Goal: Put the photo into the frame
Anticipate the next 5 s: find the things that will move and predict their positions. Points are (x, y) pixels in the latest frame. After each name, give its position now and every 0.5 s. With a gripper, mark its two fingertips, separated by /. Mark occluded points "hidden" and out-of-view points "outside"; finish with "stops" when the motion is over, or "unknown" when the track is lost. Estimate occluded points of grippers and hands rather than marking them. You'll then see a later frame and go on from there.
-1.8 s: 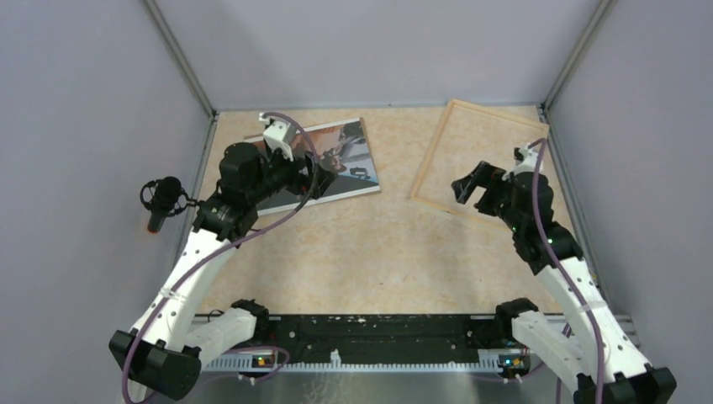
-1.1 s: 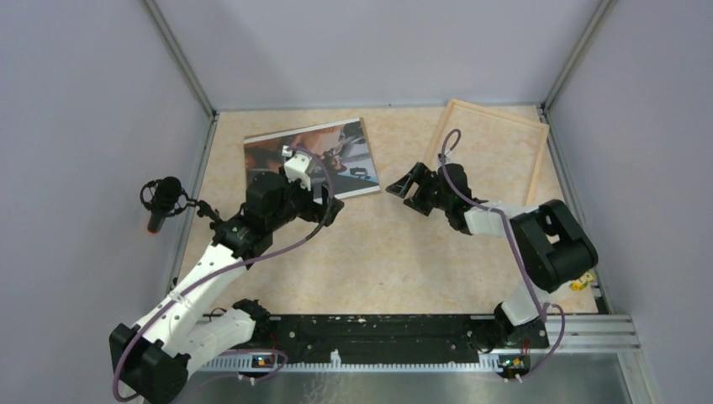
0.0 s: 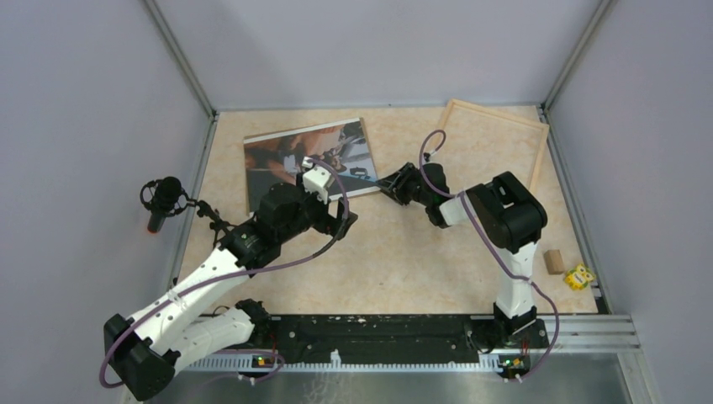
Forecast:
robot's right gripper: (375, 182)/(380, 188) (371, 173)/(374, 179) (371, 176)/(371, 176) (391, 186)/(391, 186) (426, 196)/(426, 196) (448, 205)/(448, 205) (466, 188)/(478, 198) (407, 223)/(427, 234) (382, 225)/(394, 238) (388, 227)/(388, 228) (444, 200)/(444, 200)

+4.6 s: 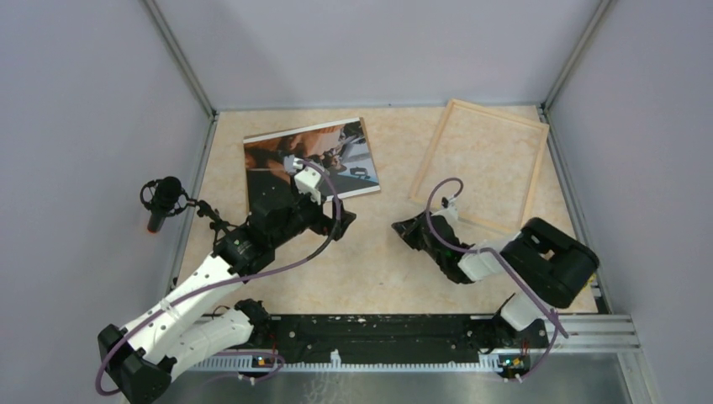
robot's left gripper: (328, 199)/(355, 215) (330, 201)/(357, 216) (332, 202)/(358, 217) (335, 203)/(361, 219) (337, 205)/(362, 221) (338, 205)/(363, 221) (338, 205)/(363, 221) (338, 205)/(363, 221) (340, 206)/(365, 223) (348, 200)/(373, 215) (358, 189)/(383, 203)
robot's right gripper: (395, 223)/(395, 223) (456, 194)/(456, 194) (457, 190)/(464, 196) (452, 202)/(469, 214) (438, 221)/(446, 235) (432, 210)/(437, 220) (429, 212)/(430, 214) (437, 190)/(437, 190) (461, 181)/(461, 181) (480, 180)/(480, 180) (491, 181)/(491, 181)

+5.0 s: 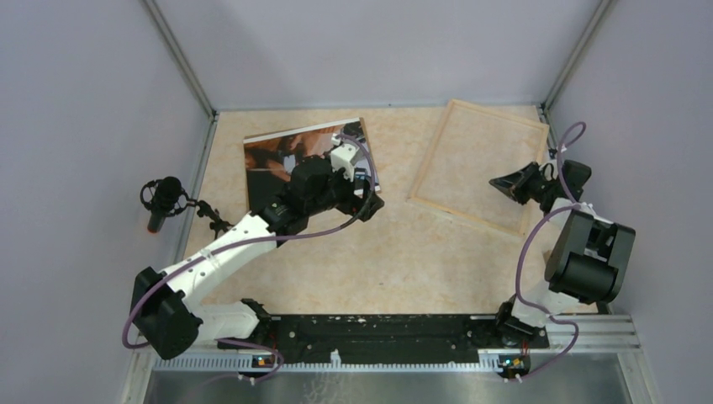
robot's left gripper: (358, 188)/(383, 202) (360, 197)/(385, 213) (362, 198)/(387, 214) (363, 198)/(388, 214) (364, 198)/(389, 215) stops
robot's right gripper: (492, 181)/(492, 181) (501, 181)/(501, 182) (502, 183)/(502, 183) (504, 187)/(504, 187) (504, 187)/(504, 187) (505, 188)/(505, 188) stops

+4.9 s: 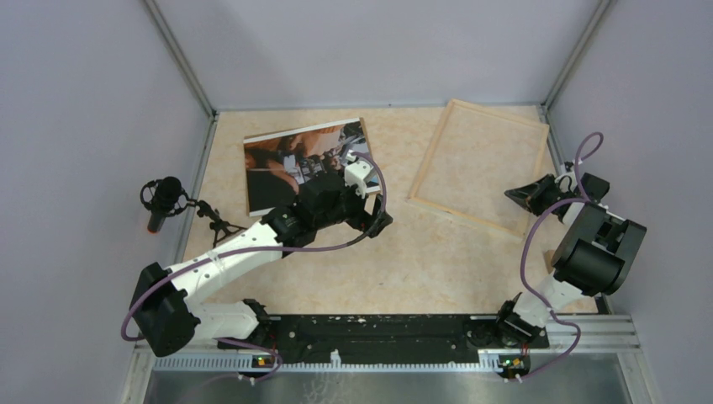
wooden picture frame: (482, 164) (482, 164) (482, 164) (482, 164) (481, 164) (480, 164) (480, 164) (480, 164) (477, 170) (473, 177) (471, 182)
robot's left gripper: (368, 201)/(392, 219) (368, 201)/(392, 219) (368, 202)/(392, 220) (369, 202)/(393, 220) (369, 202)/(393, 220) (369, 202)/(393, 221) (370, 203)/(393, 221) (382, 202)/(407, 214) (411, 177)/(437, 182) (414, 185)/(438, 187) (403, 213)/(425, 212)
robot's right gripper: (507, 192)/(507, 192) (507, 194)/(507, 194) (505, 198)/(505, 198) (503, 199)/(503, 199) (502, 195)/(505, 200) (506, 194)/(522, 212) (511, 201)/(533, 218) (518, 184)/(537, 201) (520, 186)/(540, 205) (511, 180)/(528, 200) (511, 195)/(529, 216)

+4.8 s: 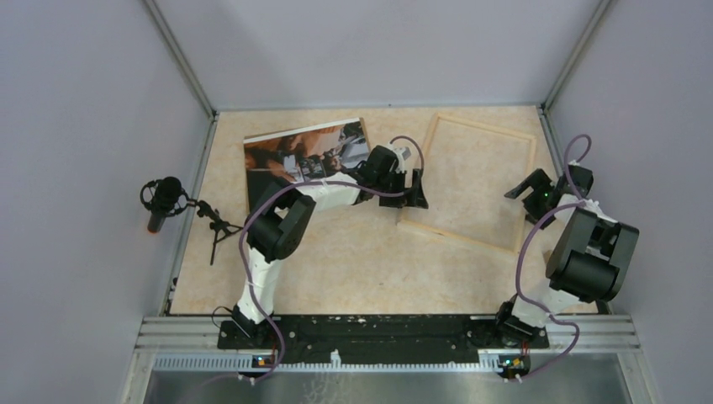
robot's left gripper: (405, 206)/(428, 206) (399, 213)/(420, 212) (400, 214)/(421, 213) (400, 215)/(421, 214) (401, 216)/(421, 215) (400, 218)/(421, 216) (365, 199)/(387, 197) (346, 215)/(368, 216) (344, 215)/(367, 216) (338, 210)/(361, 207) (373, 208)/(384, 192)
robot's right gripper: (506, 195)/(523, 215) (529, 157)/(543, 172) (522, 161)/(531, 172) (520, 163)/(529, 174) (511, 162)/(518, 172) (507, 164)/(517, 177) (412, 178)/(435, 186) (398, 208)/(410, 211) (397, 208)/(407, 211) stops

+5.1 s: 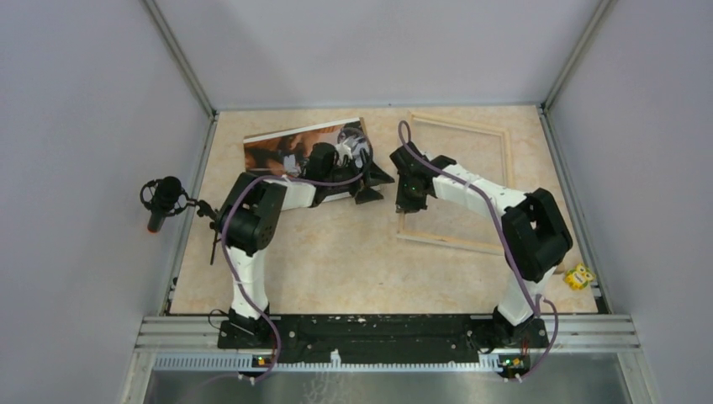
wooden picture frame: (458, 184) (453, 184) (452, 185) (450, 184) (448, 182) (447, 183) stops
robot's left gripper: (384, 196)/(394, 181) (407, 188)/(413, 172) (414, 184)/(415, 172) (412, 184)/(412, 173) (409, 176)/(409, 170) (407, 179)/(406, 174) (406, 177)/(405, 172) (405, 176)/(405, 172) (405, 176)/(404, 171) (405, 176)/(404, 170) (407, 181)/(406, 166)
robot's right gripper: (401, 211)/(403, 211) (400, 214)/(401, 214) (392, 214)/(403, 215) (437, 170)/(462, 180) (497, 165)/(518, 182) (495, 169)/(515, 184) (492, 172)/(506, 183) (488, 176)/(498, 185) (484, 176)/(494, 183) (477, 175)/(487, 184) (478, 172)/(492, 182)

